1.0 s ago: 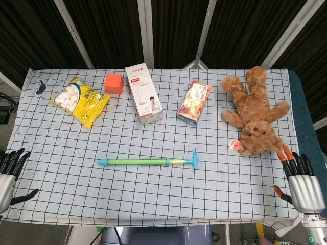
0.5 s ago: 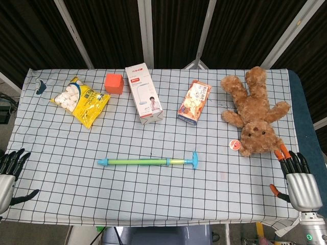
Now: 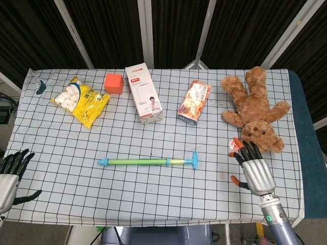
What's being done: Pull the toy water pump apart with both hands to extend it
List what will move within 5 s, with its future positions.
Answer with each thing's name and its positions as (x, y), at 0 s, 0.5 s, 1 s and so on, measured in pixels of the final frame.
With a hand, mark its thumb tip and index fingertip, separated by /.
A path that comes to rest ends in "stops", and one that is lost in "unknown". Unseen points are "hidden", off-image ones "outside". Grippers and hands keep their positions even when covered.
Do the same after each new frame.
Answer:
green and blue toy water pump: (148, 162) (148, 162) (148, 162) (148, 162) (148, 163) (154, 160) (167, 159) (170, 160) stops
left robot hand: (41, 191)/(34, 154) (40, 191)/(33, 153) (41, 191)/(34, 154) (43, 191)/(36, 154) (43, 191)/(36, 154) (44, 191)/(37, 154) (56, 184)/(52, 146) (85, 168)/(89, 141) (110, 165)/(115, 145) (124, 163)/(128, 148) (129, 163)/(133, 151)
right robot hand: (232, 177)/(229, 155) (189, 176)/(185, 156) (186, 169)/(184, 156) (187, 167)/(186, 157) (187, 167)/(186, 159) (193, 165)/(193, 158) (206, 167)/(206, 160) (209, 167)/(209, 160) (209, 169)/(210, 161) stops

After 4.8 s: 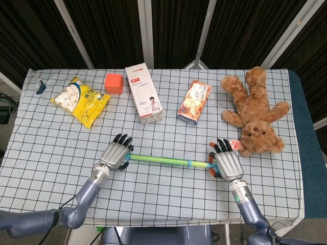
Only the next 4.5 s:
green and blue toy water pump: (171, 161) (171, 162) (171, 161) (168, 161) (165, 161) (162, 159) (162, 157) (163, 155) (166, 157) (166, 159)
left robot hand: (128, 163)/(132, 150) (130, 163)/(133, 153) (129, 162)/(131, 154) (120, 163)/(122, 154) (110, 164)/(112, 155) (98, 162)/(100, 153) (92, 159)/(94, 150) (90, 158)/(92, 150) (92, 168)/(97, 148) (91, 175)/(96, 144)
right robot hand: (210, 169)/(211, 162) (211, 169)/(211, 163) (211, 168)/(211, 162) (213, 167)/(214, 161) (216, 166)/(217, 159) (223, 165)/(224, 158) (230, 163)/(232, 156) (236, 161)/(237, 154) (240, 161)/(240, 150) (247, 165)/(248, 138)

